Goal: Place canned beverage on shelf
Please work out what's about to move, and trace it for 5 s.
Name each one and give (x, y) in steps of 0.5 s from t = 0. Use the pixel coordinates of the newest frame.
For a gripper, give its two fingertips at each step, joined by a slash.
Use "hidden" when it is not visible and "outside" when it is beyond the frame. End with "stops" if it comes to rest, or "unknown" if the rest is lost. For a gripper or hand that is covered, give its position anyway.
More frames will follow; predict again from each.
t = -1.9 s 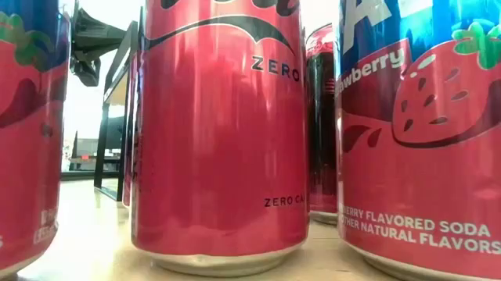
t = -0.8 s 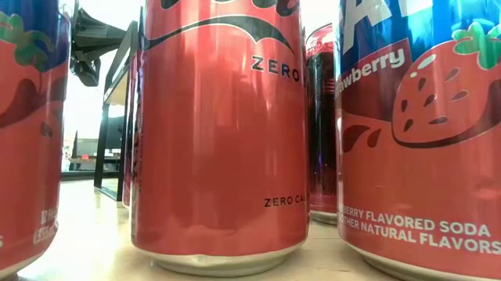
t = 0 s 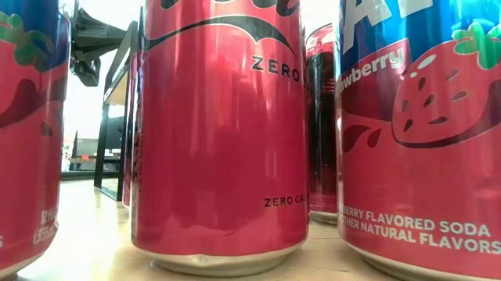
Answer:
black robot gripper: (139, 35)/(136, 43) (132, 47)/(129, 57) (133, 46)/(130, 59) (139, 37)/(135, 51) (139, 29)/(136, 37) (133, 31)/(131, 38) (128, 35)/(127, 43) (135, 20)/(133, 25) outside outside outside

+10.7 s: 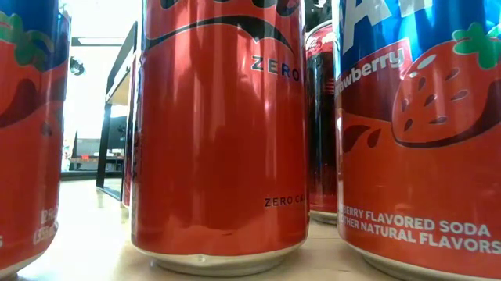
black robot gripper: (278, 23)/(297, 31) (278, 16)/(297, 24) (278, 12)/(297, 20) outside outside outside outside outside outside (243, 25)/(289, 25) (233, 29)/(287, 29)

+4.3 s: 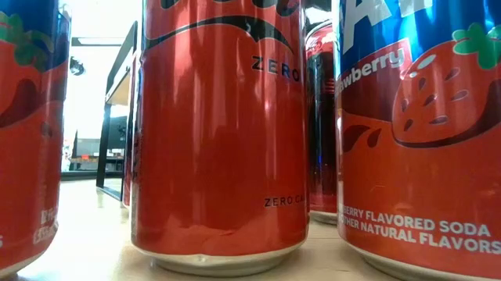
black robot gripper: (247, 23)/(290, 23) (237, 27)/(288, 27) (227, 31)/(286, 31) (220, 38)/(284, 38) (215, 43)/(282, 43) stops

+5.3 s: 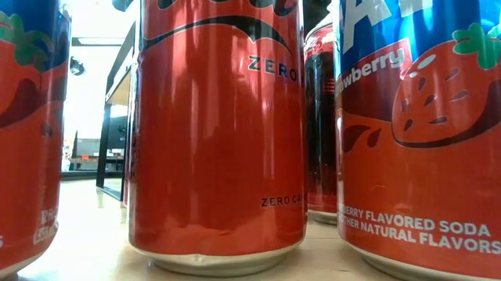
black robot gripper: (215, 43)/(282, 43) (215, 43)/(282, 43) (215, 43)/(282, 43) (215, 43)/(282, 43) (215, 43)/(282, 43) (213, 45)/(282, 45) (210, 48)/(282, 48) (207, 52)/(282, 52) (204, 55)/(282, 55) stops

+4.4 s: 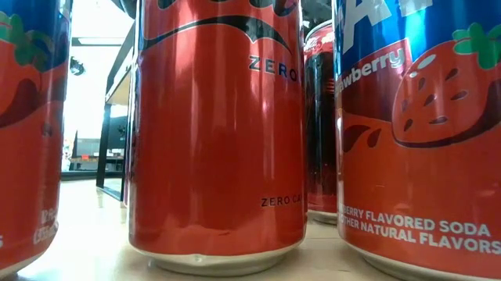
black robot gripper: (204, 55)/(282, 55) (204, 55)/(282, 55) (204, 55)/(282, 55) (204, 55)/(282, 55) (204, 55)/(282, 55) (204, 55)/(282, 55) (204, 55)/(282, 55) (204, 52)/(283, 52) (207, 44)/(285, 44) (211, 38)/(288, 38) (215, 33)/(291, 33)

